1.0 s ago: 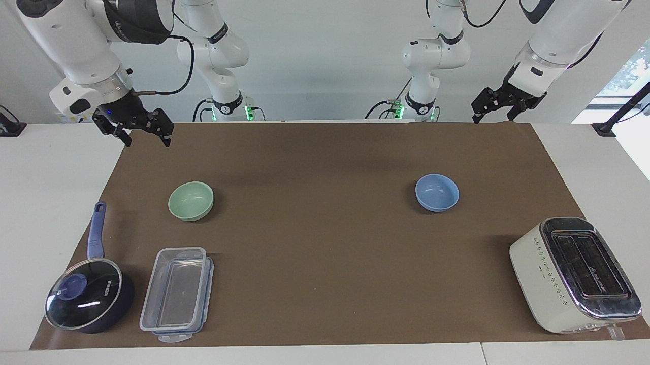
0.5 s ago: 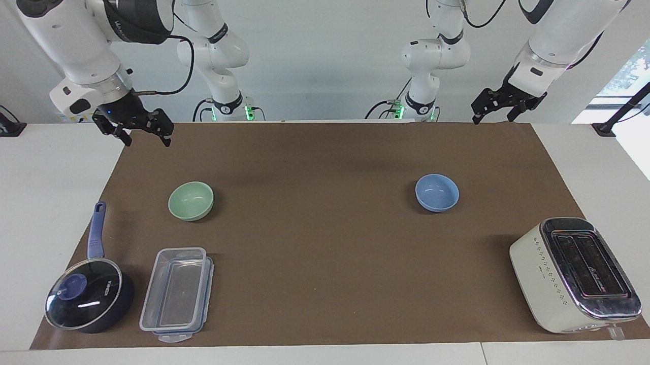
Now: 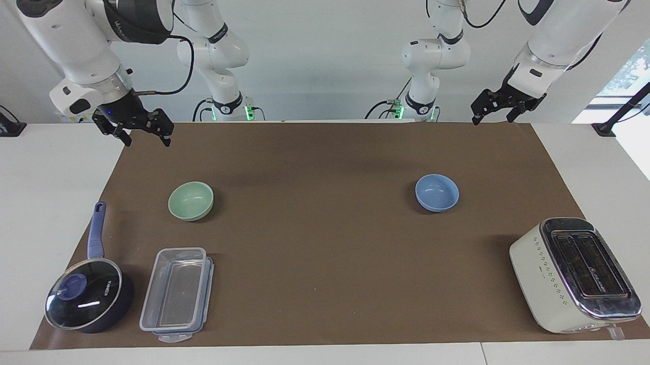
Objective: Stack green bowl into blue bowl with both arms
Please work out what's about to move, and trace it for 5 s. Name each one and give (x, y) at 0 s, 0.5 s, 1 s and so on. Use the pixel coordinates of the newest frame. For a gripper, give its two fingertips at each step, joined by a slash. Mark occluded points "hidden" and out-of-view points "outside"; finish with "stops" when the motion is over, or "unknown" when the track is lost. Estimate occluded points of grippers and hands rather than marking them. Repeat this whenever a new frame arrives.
green bowl: (191, 201) (191, 201) (191, 201) (191, 201) (191, 201) (194, 197) (183, 168) (193, 157) (202, 159) (229, 165) (282, 176)
blue bowl: (437, 193) (437, 193) (437, 193) (437, 193) (437, 193) (435, 191) (372, 186) (329, 184) (319, 188) stops
robot's left gripper: (478, 122)/(511, 119) (470, 142)/(501, 139) (453, 176)/(481, 176) (448, 195)/(471, 196) (449, 197)/(469, 198) (458, 198)/(459, 198) (402, 189)/(403, 189) (340, 187)/(341, 187) (335, 191)/(340, 192) (356, 174)/(384, 175) (462, 156)/(492, 156)
robot's right gripper: (130, 143)/(166, 143) (130, 144)/(166, 144) (142, 171)/(174, 172) (150, 200)/(178, 199) (162, 209)/(184, 207) (177, 205)/(179, 205) (161, 175)/(163, 175) (180, 164)/(182, 163) (179, 164)/(180, 164) (200, 168)/(202, 168) (266, 182)/(267, 182)

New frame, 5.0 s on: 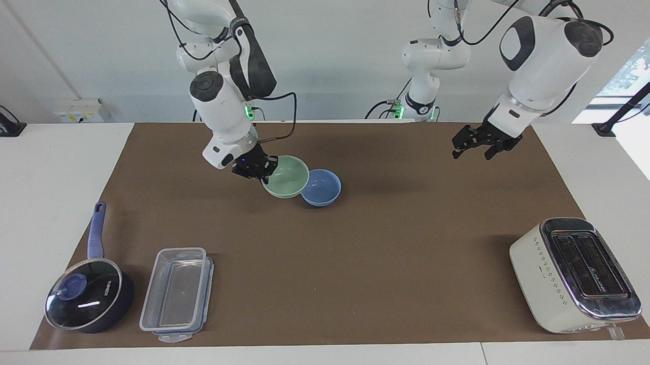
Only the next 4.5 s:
green bowl: (285, 176) (304, 177) (319, 177) (319, 178) (320, 179) (320, 183) stops
robot's left gripper: (465, 155)/(495, 156) (476, 139)/(509, 138) (480, 129)/(514, 127) (484, 132)/(518, 130) stops
robot's right gripper: (268, 183)/(270, 182) (290, 182)/(291, 182) (300, 183)/(301, 183) (299, 184)/(301, 184) (300, 184)/(301, 184) (292, 185)/(309, 182) (232, 178)/(264, 176) (153, 134)/(188, 137) (144, 139)/(179, 142) (138, 143)/(173, 146)

